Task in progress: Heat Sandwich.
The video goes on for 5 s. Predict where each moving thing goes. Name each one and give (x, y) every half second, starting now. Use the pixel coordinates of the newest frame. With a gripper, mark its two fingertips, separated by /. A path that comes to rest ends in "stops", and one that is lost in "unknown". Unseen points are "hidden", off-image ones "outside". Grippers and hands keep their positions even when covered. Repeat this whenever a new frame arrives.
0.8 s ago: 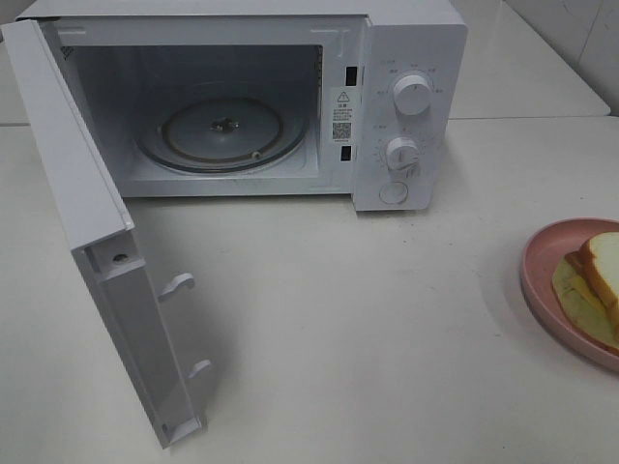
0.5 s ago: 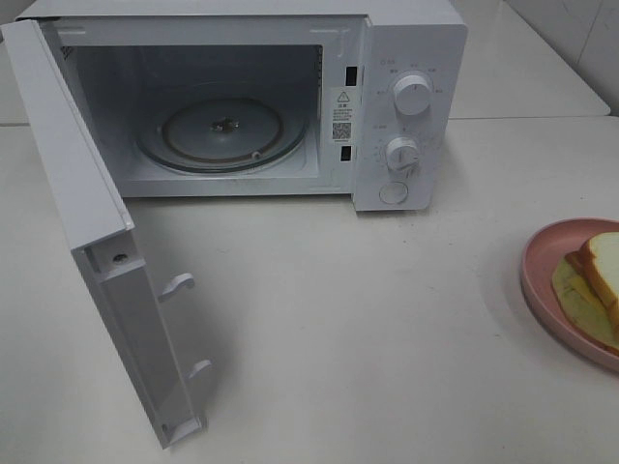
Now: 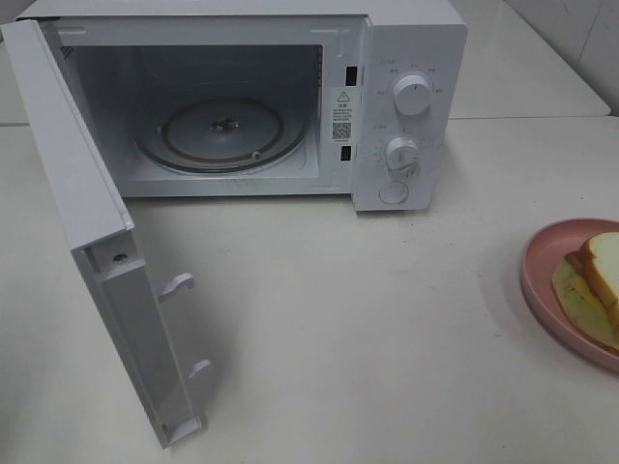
white microwave door: (99, 230) (99, 230) (99, 230) (99, 230) (110, 225) (137, 207) (177, 171) (193, 148) (196, 135) (200, 121) (200, 118)
black robot gripper: outside outside outside outside outside (101, 223)/(86, 170) (173, 196)/(145, 150) (243, 176)/(208, 134) (289, 155)/(251, 117) (335, 134)/(293, 101) (353, 130)/(311, 98)

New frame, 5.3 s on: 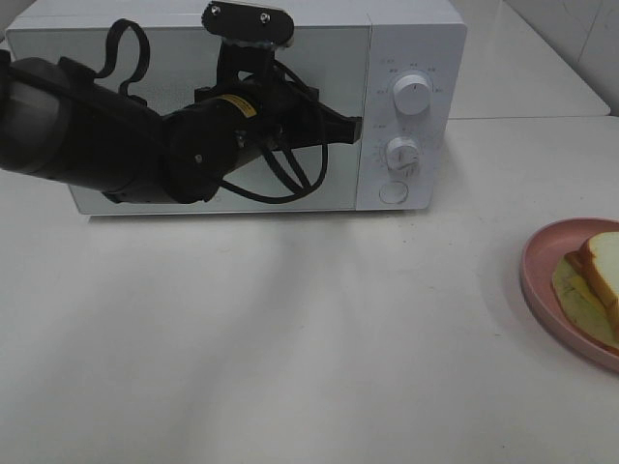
black robot gripper: (360, 130)/(317, 99) (331, 118)/(285, 89) (366, 187)/(326, 154) (358, 272)/(349, 241) (210, 243)/(198, 211) outside outside outside outside outside outside

